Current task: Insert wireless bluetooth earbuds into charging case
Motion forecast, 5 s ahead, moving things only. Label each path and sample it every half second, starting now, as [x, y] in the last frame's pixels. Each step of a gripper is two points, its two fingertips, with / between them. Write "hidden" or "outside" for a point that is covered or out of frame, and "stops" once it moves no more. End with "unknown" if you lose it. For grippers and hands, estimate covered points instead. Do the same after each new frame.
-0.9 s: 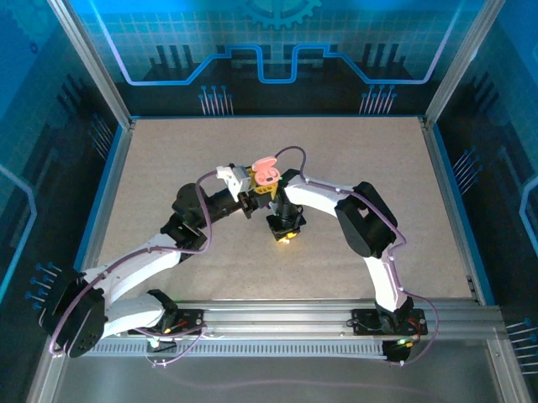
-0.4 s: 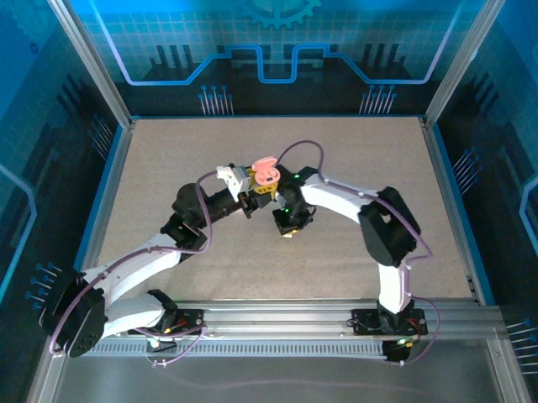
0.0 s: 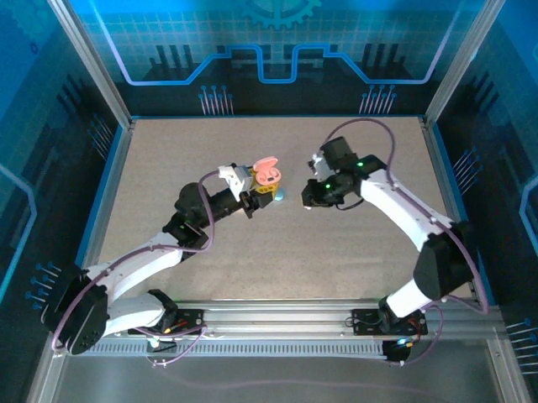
pink charging case: [267, 172] [276, 176] [286, 178] [287, 179] [288, 180] [288, 180] [288, 180] [288, 179] [293, 185] stops
pink earbud: [308, 207] hidden hidden hidden hidden hidden hidden [285, 182] [288, 189] hidden hidden
robot's left gripper: [269, 170]/[277, 180] [278, 175]/[285, 184] [288, 176]/[294, 186] [292, 177]/[298, 187] [292, 178]/[299, 188] [292, 177]/[298, 187] [292, 177]/[298, 187] [292, 177]/[298, 187] [297, 183]/[302, 195] stops
robot's right gripper: [303, 199]/[307, 199] [320, 174]/[324, 175] [304, 172]/[307, 173] [281, 175]/[285, 176] [279, 175]/[283, 175] [279, 175]/[285, 176] [280, 174]/[287, 175] [289, 163]/[299, 163] [306, 155]/[317, 157] [295, 164]/[305, 166] [301, 173]/[310, 174]

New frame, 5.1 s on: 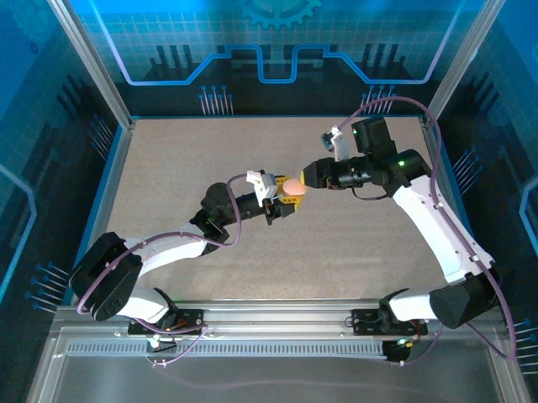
pink charging case: [294, 187] [293, 186] [292, 184] [299, 183] [307, 183] [299, 204] [291, 224] stops
robot's left gripper: [297, 182]/[302, 193] [297, 181]/[302, 192] [296, 179]/[302, 190] [295, 178]/[301, 189] [288, 175]/[301, 197] [268, 163]/[288, 186] [260, 162]/[282, 183] [216, 155]/[247, 166] [171, 179]/[202, 180] [170, 192]/[199, 192] [169, 187]/[198, 186]
robot's right gripper: [301, 174]/[311, 176] [292, 184]/[298, 189] [292, 184]/[296, 189] [293, 181]/[295, 184] [309, 179]/[312, 183] [298, 211]/[302, 215] [290, 218]/[298, 224] [326, 185]/[345, 190] [357, 198]/[381, 198] [345, 192]/[372, 188] [347, 189]/[374, 186]

